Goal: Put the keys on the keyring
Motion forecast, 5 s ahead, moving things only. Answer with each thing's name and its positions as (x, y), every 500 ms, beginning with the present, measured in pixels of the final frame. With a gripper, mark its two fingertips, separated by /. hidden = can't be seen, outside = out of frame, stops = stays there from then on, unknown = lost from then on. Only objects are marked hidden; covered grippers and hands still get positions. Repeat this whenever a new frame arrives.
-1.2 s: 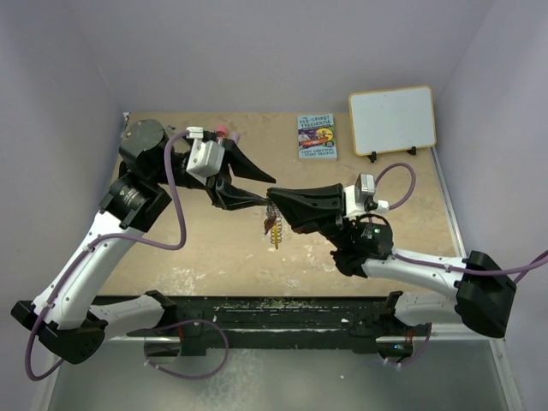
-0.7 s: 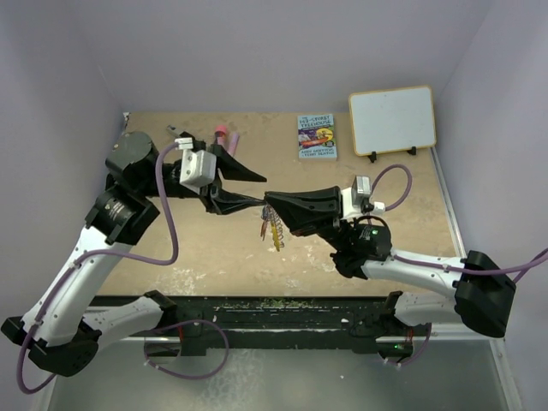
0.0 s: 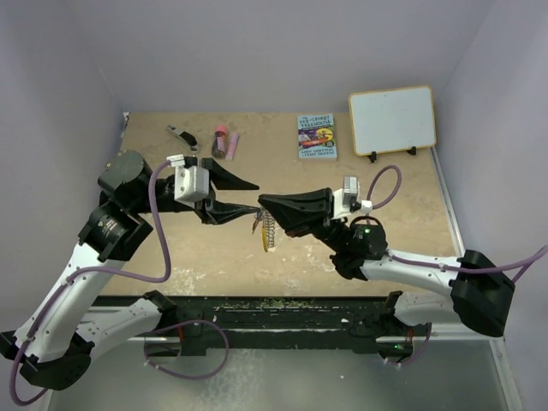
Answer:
large keyring with yellow grip: (268, 229) (276, 231) (274, 230) (273, 231) (278, 232) (281, 233) (282, 232) (282, 231) (276, 231) (283, 233) (298, 234)
key with red tag: (256, 223) (264, 226) (268, 228) (271, 228) (271, 228) (272, 229) (273, 229) (274, 229) (270, 226) (274, 228) (277, 229)
key with blue tag: (259, 215) (270, 216) (272, 217) (273, 216) (274, 215) (274, 214) (273, 215) (272, 216) (269, 217) (268, 210) (271, 203)
robot's left gripper: (259, 187)/(260, 206) (258, 189)/(260, 205) (270, 195)/(270, 205) (270, 203)/(269, 213) (271, 203)/(270, 216) (272, 206)/(272, 206) (272, 207)/(272, 207) (271, 211)/(271, 211) (265, 219)/(265, 219) (263, 210)/(263, 210) (264, 190)/(264, 190)
robot's right gripper: (261, 196)/(261, 196) (272, 198)/(272, 198) (277, 200)/(277, 200) (276, 200)/(276, 200) (276, 200)/(276, 200) (276, 200)/(276, 200) (275, 200)/(275, 200) (277, 197)/(277, 197) (277, 198)/(277, 198) (283, 199)/(283, 199) (301, 189)/(301, 188)

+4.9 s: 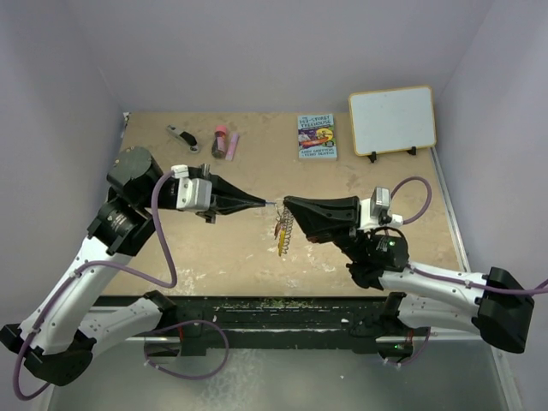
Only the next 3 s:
large keyring with yellow grip: (285, 230) (327, 242) (351, 250) (359, 253) (352, 251) (308, 236) (296, 239)
key with red tag: (277, 229) hidden hidden hidden hidden (336, 232) (325, 232)
key with blue tag: (271, 203) hidden hidden hidden hidden hidden (318, 218)
robot's left gripper: (265, 201)/(265, 201) (274, 181)/(274, 181) (269, 169)/(270, 171) (261, 181)/(268, 200) (260, 184)/(266, 203) (258, 182)/(265, 201) (242, 161)/(260, 186)
robot's right gripper: (288, 197)/(288, 197) (320, 176)/(320, 176) (308, 171)/(322, 173) (339, 227)/(357, 237) (330, 230)/(346, 241) (288, 215)/(300, 222) (302, 182)/(330, 193)

